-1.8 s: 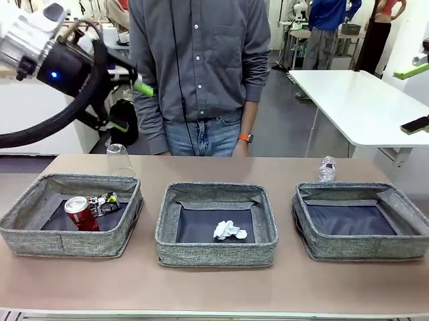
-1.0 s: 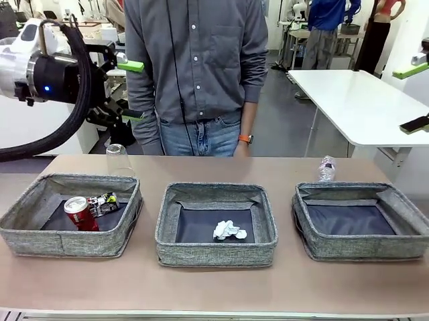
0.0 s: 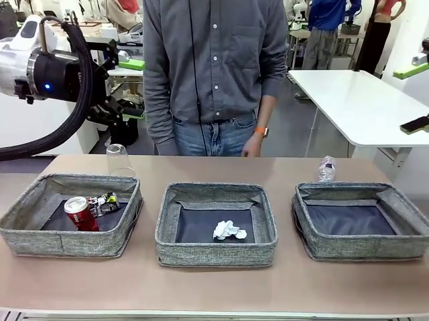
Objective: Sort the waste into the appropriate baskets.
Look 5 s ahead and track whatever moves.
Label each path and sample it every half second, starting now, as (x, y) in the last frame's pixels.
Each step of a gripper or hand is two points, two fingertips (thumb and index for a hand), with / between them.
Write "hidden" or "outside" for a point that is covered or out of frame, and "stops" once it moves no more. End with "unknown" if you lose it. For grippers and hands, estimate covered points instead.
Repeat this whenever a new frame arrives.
hand on the right: (242, 158)/(249, 165) (270, 105)/(271, 117) (291, 129)/(318, 140) (287, 134)/(312, 147) stops
robot's right gripper: (404, 129)/(395, 78) (404, 129)/(395, 78) (404, 129)/(395, 78) (404, 130)/(394, 80) (362, 142)/(332, 121) (370, 141)/(338, 126) (368, 142)/(336, 128) (349, 155)/(321, 147) (338, 175)/(311, 171) (341, 178)/(314, 173) (330, 178)/(319, 175)

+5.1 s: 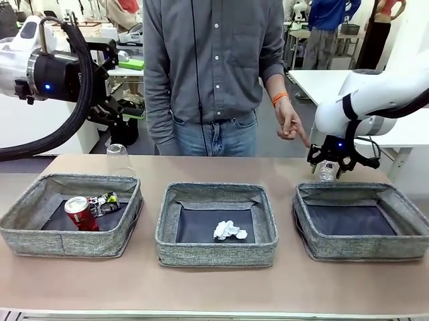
clear plastic bottle with blue cap: (326, 172) (326, 171) (328, 165) (334, 152) (311, 144) (289, 136) (306, 128) (260, 75) (245, 33) (233, 33) (221, 32)
hand on the right: (286, 134)/(310, 147) (286, 133)/(309, 147) (284, 133)/(304, 144) (272, 138)/(278, 142) (257, 151)/(262, 158) (241, 165)/(247, 174) (241, 164)/(247, 173) (243, 165)/(249, 174) stops
robot's right gripper: (327, 177)/(321, 176) (331, 177)/(319, 174) (328, 175)/(322, 173) (346, 151)/(340, 149) (345, 129)/(337, 126) (291, 139)/(283, 137) (307, 132)/(299, 129) (264, 85)/(255, 82) (251, 42)/(239, 40) (243, 39)/(231, 37) (210, 36)/(199, 33)

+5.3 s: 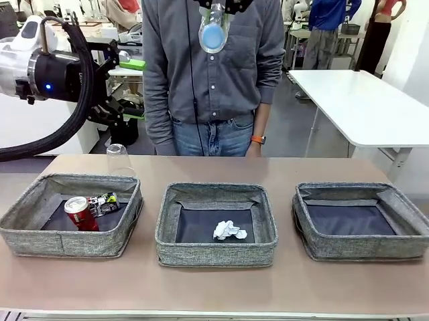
clear plastic bottle with blue cap: (214, 31) (213, 31) (213, 31) (213, 31) (213, 31) (221, 39) (240, 57) (294, 128) (316, 155) (333, 169) (353, 180)
hand on the right: (245, 167)/(251, 176) (241, 161)/(246, 167) (237, 153)/(241, 156) (261, 125)/(273, 134) (289, 139)/(320, 153) (289, 148)/(319, 164) stops
robot's right gripper: (218, 38)/(207, 35) (218, 38)/(207, 35) (218, 38)/(207, 35) (218, 38)/(207, 35) (218, 38)/(207, 35) (218, 38)/(207, 35) (236, 55)/(226, 53) (295, 131)/(287, 129) (326, 163)/(317, 160) (339, 171)/(330, 169) (355, 183)/(348, 181)

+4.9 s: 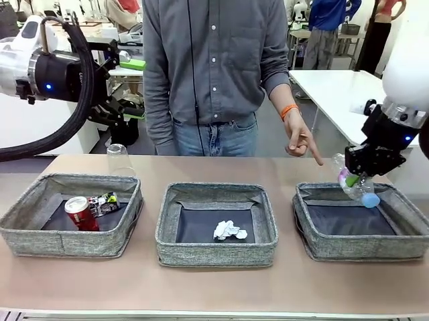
clear plastic bottle with blue cap: (354, 181) (348, 175) (338, 215) (359, 217) (353, 215) stops
hand on the left: outside outside outside outside outside outside outside outside outside (181, 154)/(171, 158) (163, 122)/(143, 117)
hand on the right: (292, 148)/(322, 165) (291, 148)/(321, 163) (284, 147)/(312, 162) (238, 152)/(244, 156) (241, 165)/(247, 174) (238, 167)/(244, 176) (240, 168)/(246, 177) (249, 169)/(255, 178) (254, 170)/(259, 179) (246, 167)/(251, 177) (243, 167)/(248, 177)
robot's right gripper: (357, 185)/(350, 184) (362, 179)/(336, 175) (363, 178)/(335, 174) (365, 176)/(333, 170) (323, 143)/(304, 113) (270, 111)/(272, 63) (248, 107)/(240, 64) (256, 110)/(251, 66) stops

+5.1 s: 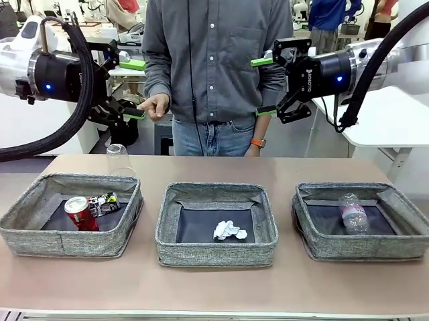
hand on the left: (159, 116)/(137, 108) (159, 129)/(133, 136) (159, 131)/(134, 138) stops
robot's left gripper: (145, 69)/(145, 112) (145, 69)/(145, 112) (145, 69)/(145, 112) (118, 112)/(110, 125) (86, 111)/(75, 122) (90, 121)/(86, 123) (83, 150)/(87, 137) (89, 156)/(87, 145) (94, 164)/(95, 149) (101, 165)/(103, 150) (108, 165)/(110, 151)

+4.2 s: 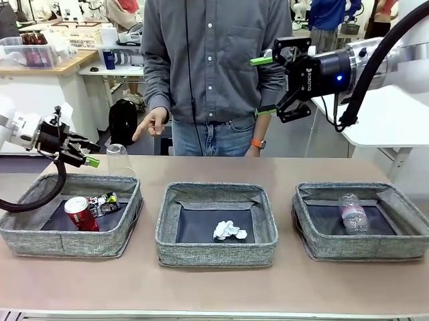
clear plastic cup: (120, 162) (120, 162) (121, 162) (121, 162) (122, 163) (123, 164) (121, 162) (108, 153) (87, 121) (85, 116) (85, 117)
hand on the left: (158, 133)/(133, 140) (158, 133)/(133, 141) (158, 134)/(133, 141) (158, 134)/(133, 142) (157, 134)/(133, 142) (156, 134)/(133, 143) (153, 135)/(134, 146) (159, 158)/(149, 167) outside outside outside
hand on the right: (243, 167)/(248, 177) (242, 167)/(248, 177) (242, 167)/(247, 177) (241, 167)/(247, 177) (240, 167)/(246, 176) (239, 166)/(245, 176) (235, 165)/(241, 175) (228, 165)/(234, 174) (228, 167)/(233, 176) (231, 168)/(236, 177) (236, 168)/(242, 177)
robot's left gripper: (96, 164)/(99, 149) (103, 166)/(105, 151) (113, 164)/(115, 151) (123, 165)/(126, 152) (127, 166)/(129, 158) (129, 167)/(130, 160) (127, 161)/(127, 160) (118, 155)/(118, 154) (92, 120)/(92, 119) (97, 119)/(97, 119) (97, 119)/(97, 120)

